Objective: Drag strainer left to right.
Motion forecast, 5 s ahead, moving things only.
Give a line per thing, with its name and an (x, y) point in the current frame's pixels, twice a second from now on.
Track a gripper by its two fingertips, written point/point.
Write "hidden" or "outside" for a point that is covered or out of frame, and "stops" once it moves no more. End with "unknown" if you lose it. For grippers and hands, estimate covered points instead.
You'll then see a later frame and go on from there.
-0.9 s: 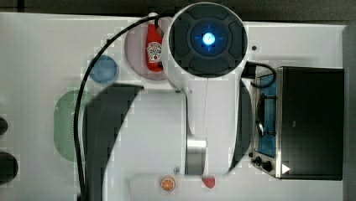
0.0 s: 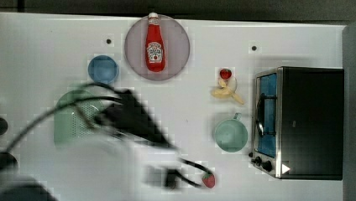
green oval strainer: (80, 125) (80, 125) (80, 125) (80, 125) (83, 124) (85, 124) (94, 125) (109, 125) (128, 124) (147, 124) (164, 124)
gripper: (147, 152)/(120, 116) (63, 152)/(47, 124) (52, 149)/(46, 121) (78, 137)/(78, 113) (101, 132)/(102, 110) (98, 127)/(98, 104) (108, 132)/(109, 109) (125, 134)/(127, 112) (146, 131)/(147, 108) (168, 135)/(169, 113) (176, 129)/(176, 107)

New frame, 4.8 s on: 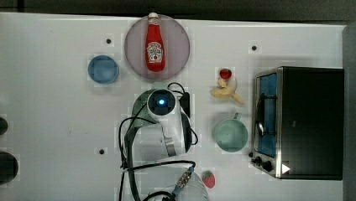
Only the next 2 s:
green oval strainer: (156, 124) (174, 124) (189, 124) stops
gripper: (171, 130)/(171, 108) (185, 128)/(185, 106) (205, 130)/(206, 107) (207, 128)/(203, 105) (209, 131)/(196, 102)

